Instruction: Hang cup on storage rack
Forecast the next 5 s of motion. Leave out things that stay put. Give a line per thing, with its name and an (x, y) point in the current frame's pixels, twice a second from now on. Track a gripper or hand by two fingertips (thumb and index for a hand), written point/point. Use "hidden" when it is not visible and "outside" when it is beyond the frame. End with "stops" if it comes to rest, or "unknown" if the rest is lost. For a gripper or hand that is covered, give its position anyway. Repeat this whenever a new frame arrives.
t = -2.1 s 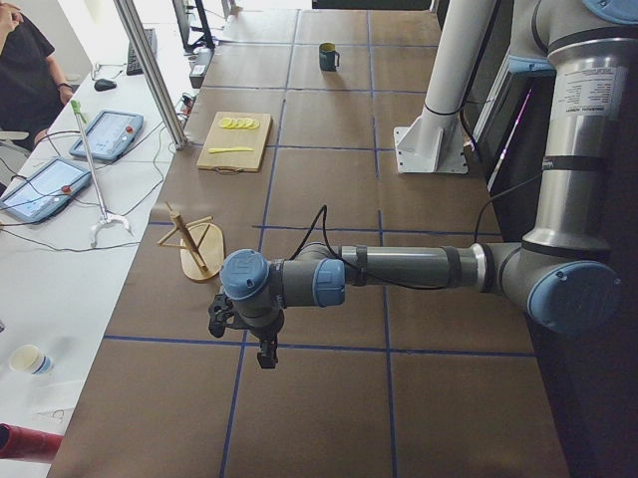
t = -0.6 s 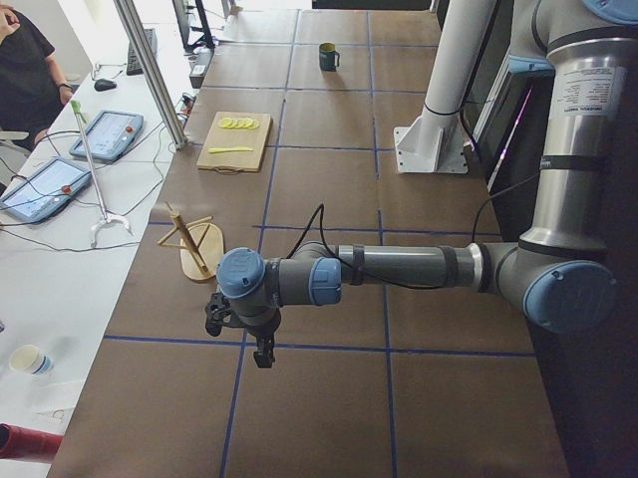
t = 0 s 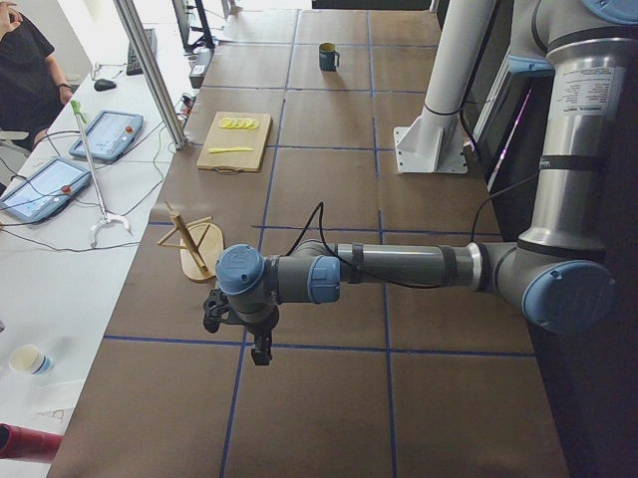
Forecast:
robot's left gripper: (268, 357)/(272, 321) (261, 345)/(270, 311) (249, 314)/(260, 282) (252, 297)/(264, 267) (255, 292)/(266, 262) (256, 291)/(268, 261) stops
robot's right gripper: (316, 7)/outside (314, 6)/outside (311, 5)/outside (311, 15)/(313, 8) (319, 32)/(321, 26) (324, 40)/(326, 33) (325, 46)/(327, 39) (327, 50)/(329, 42) (328, 52)/(329, 47) (329, 48)/(329, 48) (319, 49)/(319, 49)

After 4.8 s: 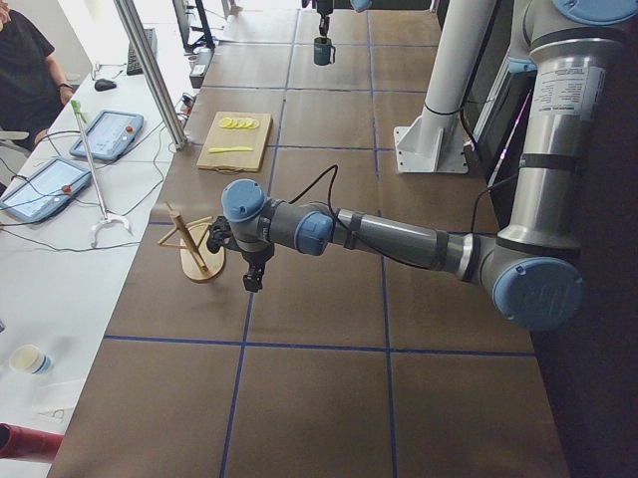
dark teal cup: (323, 51) (318, 84) (315, 111) (313, 124) (312, 136) (315, 138) stops
robot's left gripper: (259, 287)/(270, 257) (258, 286)/(269, 256) (258, 285)/(269, 255) (258, 285)/(269, 255) (258, 285)/(269, 255) (258, 285)/(269, 255) (258, 285)/(269, 255) (257, 261)/(272, 233) (275, 208)/(295, 186) (284, 164)/(306, 149) (305, 141)/(325, 130)
robot's right gripper: (324, 45)/(325, 45) (319, 71)/(319, 71) (319, 107)/(320, 106) (315, 122)/(316, 122) (319, 126)/(320, 126) (324, 128)/(325, 127) (320, 130)/(329, 123) (309, 116)/(324, 107) (302, 83)/(315, 75) (300, 54)/(305, 45) (297, 30)/(295, 20)

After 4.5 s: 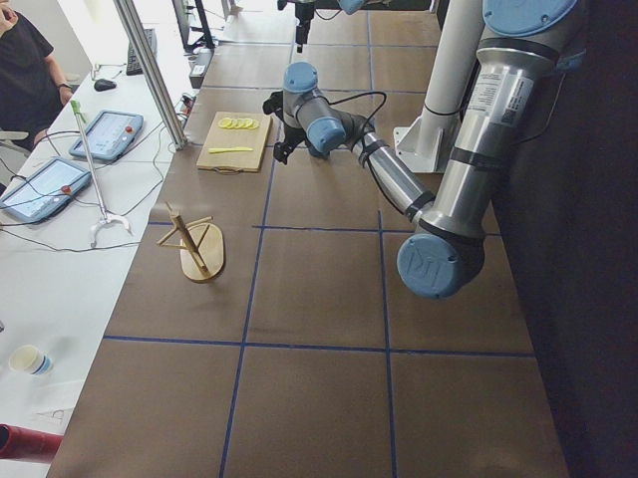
dark teal cup: (318, 141) (318, 141) (318, 141) (318, 141) (318, 141) (318, 141) (307, 136) (289, 127) (272, 119) (247, 117) (216, 122)
hand on the left: (9, 10)/(15, 10) (10, 10)/(16, 10) (12, 10)/(18, 10) (30, 28)/(37, 27) (55, 52)/(63, 50) (81, 76)/(89, 72) (76, 72)/(85, 69) (55, 53)/(64, 50) (34, 34)/(42, 32) (22, 21)/(29, 18) (17, 13)/(23, 10)
robot's left gripper: (285, 163)/(307, 147) (305, 140)/(326, 130) (312, 146)/(332, 137) (317, 154)/(335, 144) (316, 153)/(333, 144) (317, 154)/(331, 145) (322, 149)/(326, 147) (310, 139)/(314, 136) (286, 128)/(287, 124) (261, 117)/(260, 111) (232, 124)/(230, 118)
robot's right gripper: (300, 53)/(305, 44) (297, 29)/(294, 19) (297, 22)/(294, 12) (297, 22)/(294, 11) (297, 20)/(293, 10) (296, 20)/(293, 10) (296, 19)/(293, 9) (298, 13)/(296, 3) (308, 3)/outside outside outside

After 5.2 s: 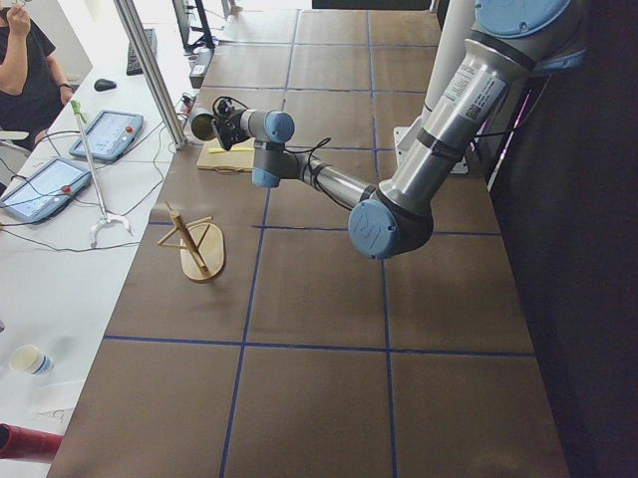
dark teal cup: (202, 124) (191, 126) (180, 128) (176, 135) (181, 147) (185, 159) (188, 167) (190, 173) (189, 179) (187, 185) (186, 185)
hand on the left: (15, 9)/(21, 6) (14, 8)/(20, 5) (13, 7)/(19, 4) (11, 7)/(17, 4) (10, 6)/(16, 3) (9, 6)/(15, 4) (11, 9)/(18, 7) (15, 27)/(18, 24) (13, 41)/(13, 36) (8, 34)/(10, 29) (27, 59)/(31, 56)
hand on the right: (63, 100)/(67, 104) (63, 100)/(67, 104) (63, 100)/(67, 104) (63, 100)/(67, 104) (63, 100)/(67, 104) (63, 99)/(67, 103) (63, 98)/(67, 102) (51, 71)/(53, 70) (29, 33)/(29, 28) (19, 30)/(18, 25) (37, 52)/(35, 48)
robot's left gripper: (221, 123)/(218, 117) (198, 120)/(195, 115) (193, 120)/(189, 116) (190, 124)/(185, 121) (197, 139)/(193, 136) (201, 153)/(197, 150) (204, 162)/(200, 158) (206, 166)/(202, 162) (206, 170)/(201, 167) (203, 177)/(198, 174) (202, 177)/(198, 174)

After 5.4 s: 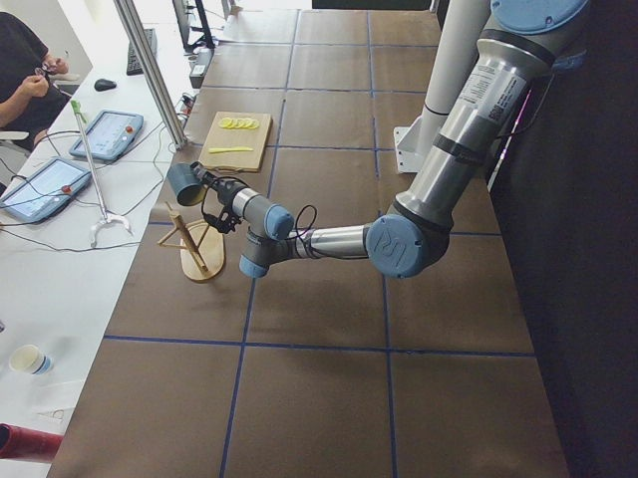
dark teal cup: (185, 184) (184, 181) (182, 178) (182, 173) (182, 167) (182, 162) (173, 168) (163, 175) (156, 180) (151, 183) (149, 187)
hand on the left: (42, 77)/(46, 76) (37, 71)/(41, 69) (33, 65)/(35, 62) (32, 64)/(34, 60) (31, 64)/(33, 60) (31, 65)/(33, 61) (20, 42)/(22, 37) (7, 17)/(9, 12) (16, 29)/(19, 27) (37, 61)/(42, 64) (50, 89)/(56, 92)
hand on the right: (50, 69)/(47, 65) (51, 62)/(48, 58) (52, 55)/(49, 51) (52, 54)/(50, 49) (52, 55)/(50, 49) (53, 56)/(51, 50) (35, 37)/(33, 31) (16, 16)/(14, 10) (22, 34)/(21, 32) (41, 72)/(40, 76) (55, 97)/(55, 105)
robot's left gripper: (201, 175)/(197, 171) (198, 169)/(194, 166) (197, 167)/(193, 164) (197, 169)/(193, 166) (202, 169)/(198, 166) (199, 152)/(195, 149) (182, 147)/(177, 144) (174, 163)/(168, 160) (169, 161)/(164, 158) (162, 168)/(157, 165) (161, 173)/(156, 170)

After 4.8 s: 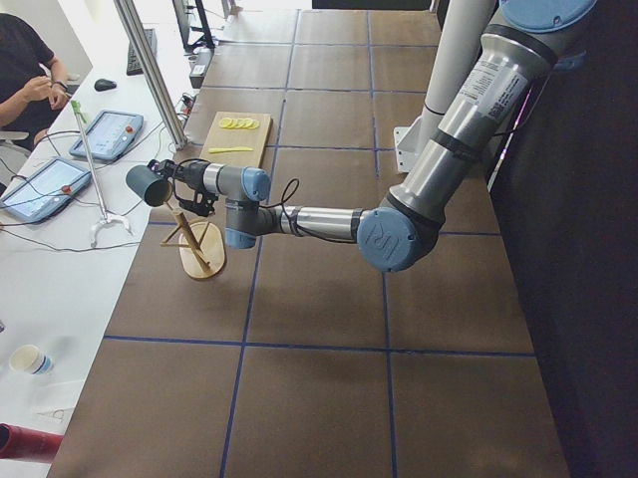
dark teal cup: (149, 185) (149, 189) (151, 193) (154, 200) (156, 202) (158, 203) (163, 201) (167, 202) (169, 205) (169, 209) (169, 213)
hand on the left: (49, 81)/(55, 86) (51, 101)/(58, 103) (52, 116)/(60, 115) stops
hand on the right: (53, 95)/(52, 103) (58, 102)/(59, 108) (61, 107)/(64, 112) stops
robot's left gripper: (161, 172)/(156, 169) (162, 175)/(156, 172) (163, 180)/(158, 177) (167, 186)/(161, 184) (169, 190)/(163, 188) (170, 187)/(165, 185) (177, 188)/(172, 186) (182, 188)/(176, 186) (184, 192)/(178, 190) (185, 195)/(178, 193) (196, 199)/(174, 193)

